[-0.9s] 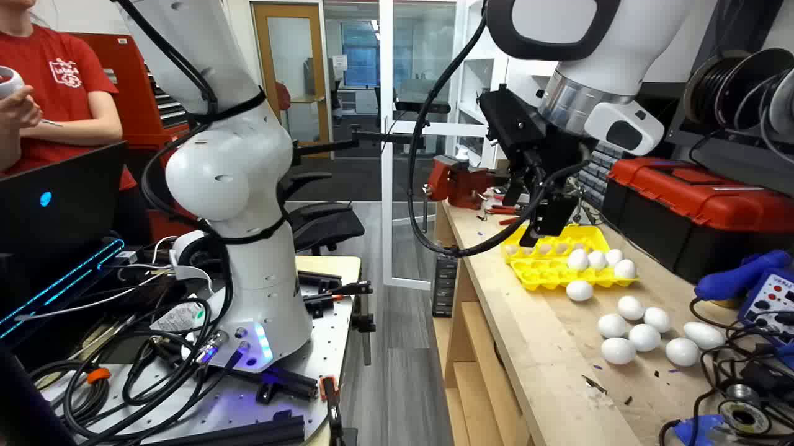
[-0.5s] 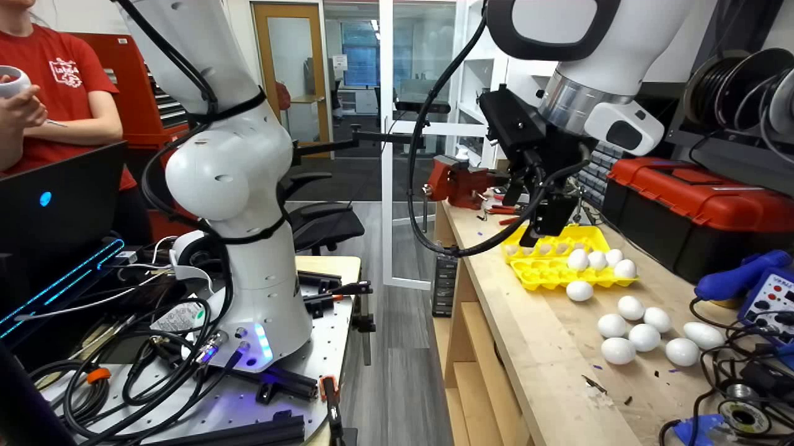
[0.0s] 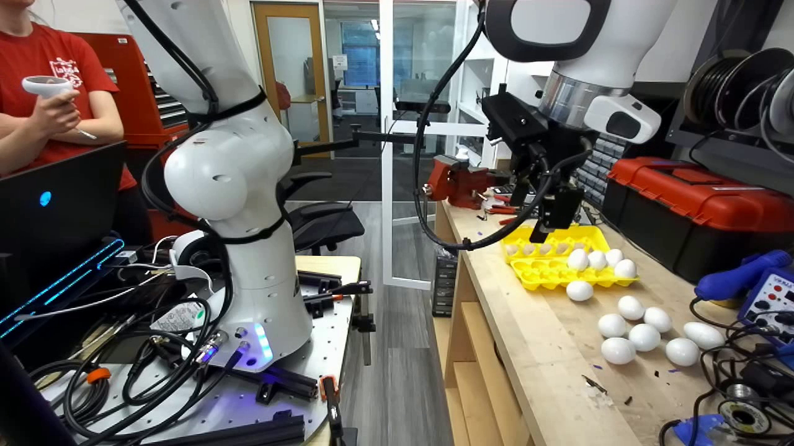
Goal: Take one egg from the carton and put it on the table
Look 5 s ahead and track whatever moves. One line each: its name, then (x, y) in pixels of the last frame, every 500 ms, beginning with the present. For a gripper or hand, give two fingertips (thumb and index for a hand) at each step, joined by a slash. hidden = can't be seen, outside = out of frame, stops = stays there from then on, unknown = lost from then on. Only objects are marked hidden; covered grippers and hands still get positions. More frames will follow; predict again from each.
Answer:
robot gripper: (515, 204)/(536, 242) (529, 207)/(556, 236) (546, 218)/(577, 240) (554, 218)/(587, 238) (556, 218)/(589, 238) (551, 223)/(583, 242) (554, 227)/(587, 245) (561, 233)/(595, 252) (567, 237)/(600, 255) (567, 242)/(599, 260) (564, 247)/(593, 264)
hand on the right: (52, 85)/(78, 92) (96, 98)/(122, 103) (133, 104)/(159, 109) (90, 82)/(116, 88) (70, 83)/(96, 91) (99, 93)/(124, 99) (121, 103)/(146, 108) (136, 113)/(162, 119) (144, 123)/(170, 126) (154, 127)/(177, 132) (150, 130)/(175, 139)
hand on the left: outside (10, 109)/(0, 119) (32, 111)/(11, 119) (16, 110)/(2, 117) outside (15, 113)/(0, 121) (26, 116)/(4, 125) (41, 122)/(17, 129) (53, 128)/(30, 135) (62, 131)/(38, 140) (61, 134)/(37, 144)

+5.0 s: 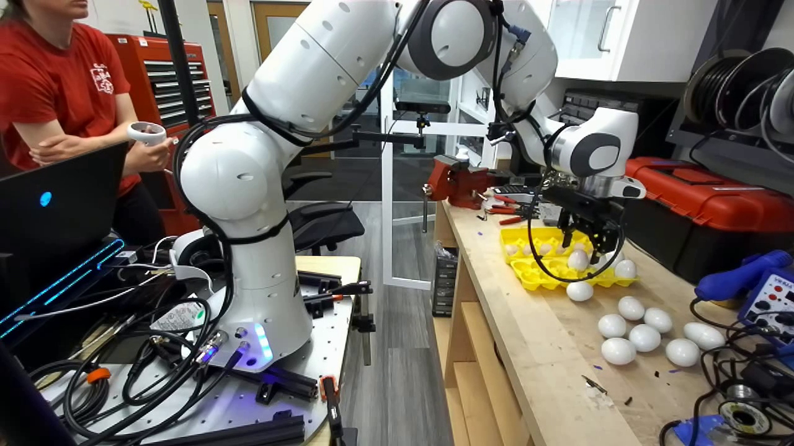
white egg: (578, 260) (577, 260) (578, 259) (579, 258) (594, 250) (608, 248) (604, 261) (590, 278) (574, 291) (563, 299) (564, 302)
robot gripper: (564, 247)/(593, 264) (564, 257)/(584, 269) (567, 256)/(585, 267) (570, 253)/(586, 265) (583, 245)/(601, 256) (596, 242)/(615, 253) (592, 254)/(611, 266) (580, 272)/(597, 284) (565, 283)/(580, 298) (555, 289)/(572, 304) (553, 285)/(575, 305)
hand on the right: (150, 130)/(175, 139) (150, 130)/(176, 139) (132, 119)/(157, 127) (112, 107)/(137, 114) (89, 91)/(114, 99) (67, 90)/(93, 98) (55, 97)/(83, 108) (52, 107)/(78, 121) (57, 121)/(81, 135) (59, 127)/(85, 141) (53, 117)/(80, 130)
hand on the left: (61, 134)/(37, 144) (67, 137)/(44, 147) (55, 132)/(32, 140) (42, 126)/(18, 133) (22, 115)/(4, 122) outside outside outside outside outside outside

